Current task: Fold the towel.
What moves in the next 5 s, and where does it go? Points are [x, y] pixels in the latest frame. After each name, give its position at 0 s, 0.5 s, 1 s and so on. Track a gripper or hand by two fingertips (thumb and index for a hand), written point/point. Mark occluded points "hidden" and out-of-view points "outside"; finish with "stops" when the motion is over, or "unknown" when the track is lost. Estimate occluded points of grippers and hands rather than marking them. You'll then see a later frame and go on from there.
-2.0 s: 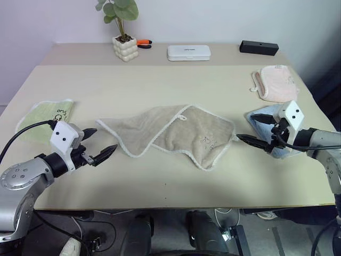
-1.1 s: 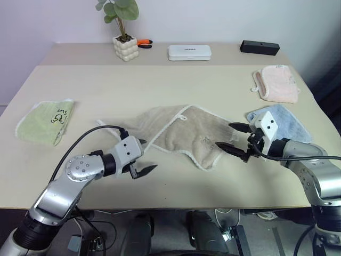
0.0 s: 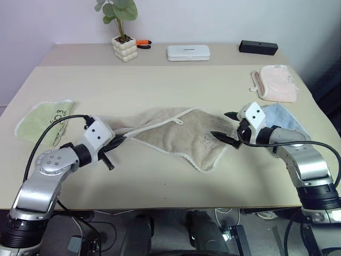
beige towel with white trim: [173, 134] [170, 136] [163, 121] [155, 102] [158, 129] [159, 131] [159, 130] [159, 130] [159, 130] [162, 130] [168, 129]
left gripper: [125, 135]/[126, 137] [118, 144]/[120, 146] [102, 122]/[103, 124] [82, 95]/[84, 96] [75, 132]/[77, 134] [86, 127]/[88, 129] [98, 113]/[101, 115] [112, 118]/[118, 123] [150, 131]/[158, 145] [166, 137]/[175, 154] [163, 137]/[173, 153]
right gripper: [224, 114]/[210, 132] [231, 115]/[217, 124] [227, 109]/[220, 115] [227, 99]/[223, 103] [233, 132]/[230, 137] [231, 124]/[227, 129] [224, 115]/[220, 120] [220, 123]/[217, 127] [216, 144]/[212, 144] [219, 144]/[216, 140] [236, 135]/[234, 132]

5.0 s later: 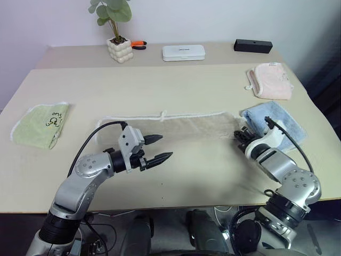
beige towel with white trim: [168, 129] [171, 129] [165, 131] [162, 132] [161, 131] [163, 131] [167, 130] [129, 121] [149, 121] [152, 126] [153, 126]
left gripper: [163, 137]/[173, 153] [160, 134]/[171, 149] [158, 132]/[170, 146] [144, 134]/[158, 145] [126, 143]/[142, 149] [117, 154]/[133, 147] [128, 133]/[132, 129] [90, 105]/[92, 103] [145, 106]/[151, 109] [158, 119]/[174, 130] [140, 101]/[145, 103]
right gripper: [236, 135]/[234, 132] [222, 132]/[219, 134] [192, 134]/[187, 142] [186, 131]/[178, 143] [187, 124]/[183, 130] [182, 94]/[170, 121] [171, 116]/[163, 144] [184, 127]/[176, 153] [190, 130]/[180, 154] [192, 131]/[182, 154] [172, 110]/[170, 113]

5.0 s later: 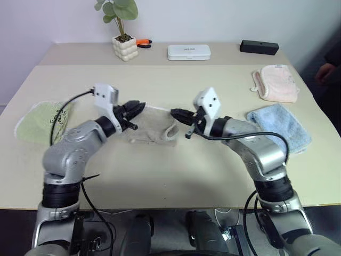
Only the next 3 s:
beige towel with white trim: [153, 126] [152, 129] [152, 128] [148, 130] [208, 128] [269, 127] [294, 125]
left gripper: [140, 101]/[145, 103] [145, 124]/[150, 125] [125, 128]/[131, 132] [131, 134]/[136, 138] [145, 132]/[150, 136] [159, 129]/[163, 134] [165, 129]/[169, 134]
right gripper: [172, 110]/[170, 113] [167, 130]/[165, 132] [186, 131]/[170, 134] [162, 133]/[159, 130] [221, 137]/[218, 133] [280, 141]/[278, 137] [302, 138]/[300, 134]
human hand: [315, 78]/[319, 84] [310, 75]/[313, 81] [311, 76]/[314, 81] [302, 72]/[305, 76] [305, 73]/[308, 77] [308, 73]/[311, 78] [308, 74]/[312, 78]

